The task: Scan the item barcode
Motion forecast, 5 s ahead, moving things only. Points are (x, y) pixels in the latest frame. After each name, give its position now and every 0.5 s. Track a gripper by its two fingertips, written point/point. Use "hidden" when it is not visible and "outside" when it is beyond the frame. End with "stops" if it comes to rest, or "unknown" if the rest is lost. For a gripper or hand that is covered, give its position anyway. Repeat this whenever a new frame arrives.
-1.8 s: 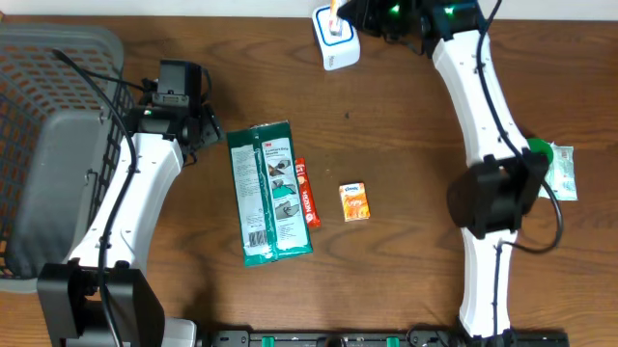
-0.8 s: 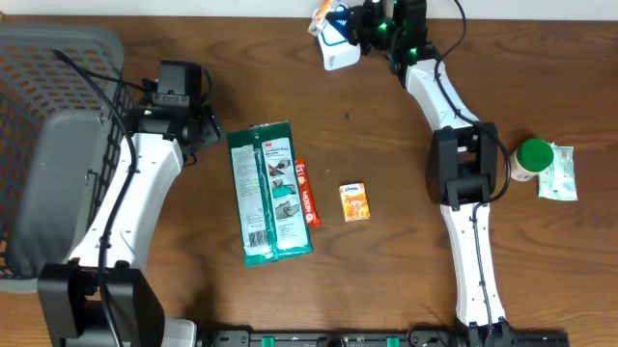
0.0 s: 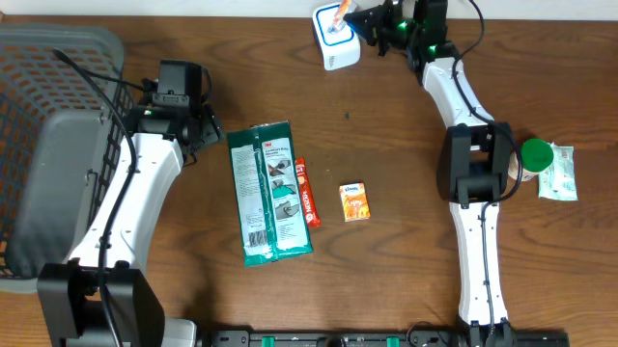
orange tissue pack: (341, 15) (361, 27) (432, 111) (466, 151) (481, 165) (480, 163) (500, 168) (509, 169) stops
small jar with green lid: (530, 160) (530, 160) hidden hidden hidden hidden hidden (547, 162) hidden hidden (547, 162)
pale green wipes packet: (558, 173) (558, 173) (558, 173) (558, 173) (558, 173) (558, 173) (566, 173) (571, 174) stops
robot's right gripper: (347, 18)/(347, 18) (373, 24)/(373, 24) (433, 108)/(433, 108) (463, 160)/(463, 160) (451, 163)/(488, 155) (447, 156)/(447, 156) (480, 162)/(480, 162) (482, 163)/(487, 164) (410, 149)/(420, 152) (377, 155)/(380, 155) (339, 187)/(339, 187)

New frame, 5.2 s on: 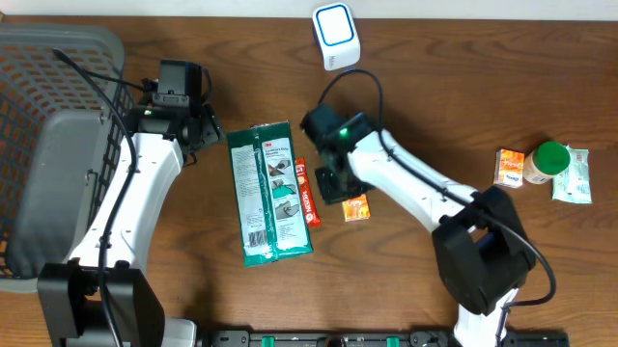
robot's right gripper: (343, 196)/(343, 196) (343, 203)/(343, 203) (329, 210)/(329, 210) (323, 206)/(325, 205) (324, 203)/(326, 202) (342, 199)/(352, 195) (343, 198)/(352, 195) (350, 205)/(356, 203) (354, 206)/(362, 203) (367, 202)/(377, 198) (361, 200)/(373, 196)

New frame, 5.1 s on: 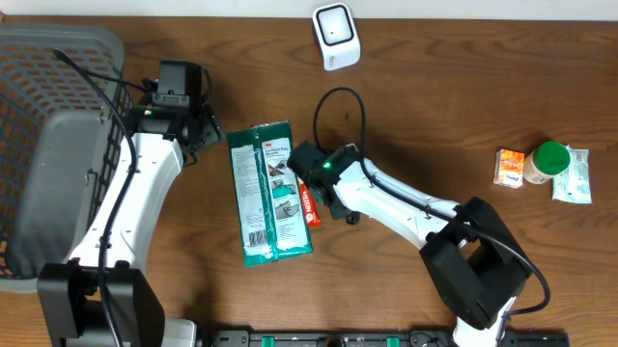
orange tissue pack: hidden hidden hidden hidden hidden hidden hidden (337, 34) (322, 7) (329, 19) (334, 21)
robot's right gripper: (360, 201)/(373, 197) (368, 211)/(380, 206) (371, 207)/(383, 202) (368, 207)/(379, 203) (375, 205)/(375, 205) (363, 194)/(363, 194) (346, 129)/(346, 129) (339, 32)/(339, 32) outside (333, 22)/(333, 22) (334, 23)/(334, 23)

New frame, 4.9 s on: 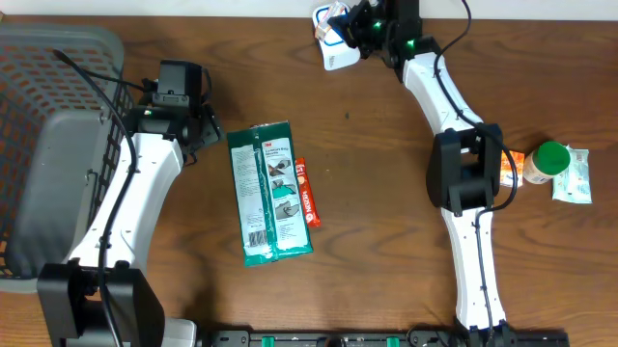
orange tissue pack: (510, 169) hidden (510, 169) hidden hidden hidden hidden hidden (509, 153) stops
orange tissue pack: (328, 20) (357, 24) (420, 113) (468, 176) hidden hidden hidden hidden hidden hidden (509, 188)
robot's right gripper: (333, 22)/(333, 22) (361, 27)/(361, 27) (425, 119)/(425, 119) (464, 181)/(464, 181) (485, 214)/(485, 214) (493, 212)/(493, 212) (493, 189)/(508, 190) (472, 186)/(507, 181) (410, 183)/(428, 184) (330, 189)/(336, 188) (302, 201)/(309, 199)

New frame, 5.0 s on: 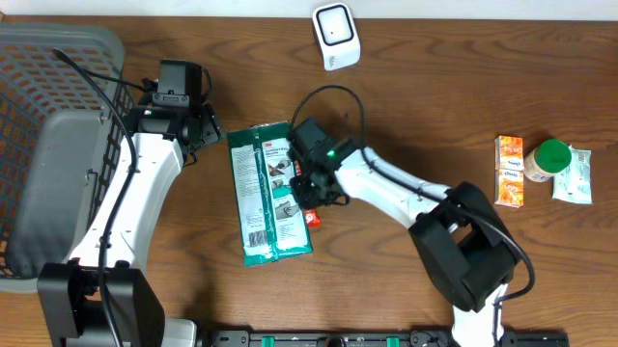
red coffee stick sachet: (307, 193) (314, 188) (317, 186) (319, 185) (322, 187) (323, 188) (323, 188) hidden (329, 197) (341, 207) (348, 213)
robot's right gripper: (302, 201)/(309, 199) (318, 194)/(325, 191) (320, 190)/(327, 188) (318, 197)/(334, 188) (329, 205)/(340, 199) (323, 197)/(335, 189) (327, 203)/(335, 198) (333, 199)/(333, 199) (345, 197)/(345, 197) (362, 187)/(362, 187) (358, 208)/(368, 202)

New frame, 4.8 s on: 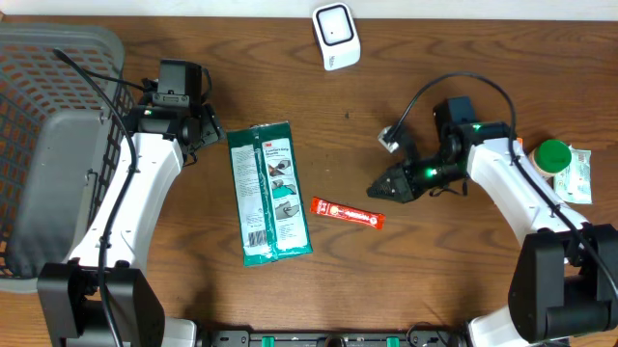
red coffee stick sachet: (348, 213) (348, 213) (348, 213) (348, 213) (348, 213) (346, 216) (344, 221) (349, 210) (353, 191) (359, 170) (353, 145)
robot's left gripper: (165, 144)/(204, 128) (165, 144)/(204, 128) (165, 144)/(204, 128) (165, 144)/(204, 128) (165, 144)/(204, 128) (165, 144)/(204, 128) (165, 144)/(204, 128) (165, 144)/(204, 128) (166, 139)/(205, 122) (219, 123)/(256, 100) (289, 101)/(305, 91)
robot's right gripper: (369, 193)/(372, 191) (350, 228)/(361, 217) (357, 225)/(366, 213) (354, 226)/(363, 212) (352, 224)/(358, 214) (353, 230)/(358, 221) (352, 240)/(352, 240) (357, 220)/(357, 220) (355, 201)/(355, 201) (364, 187)/(364, 187) (362, 149)/(362, 149)

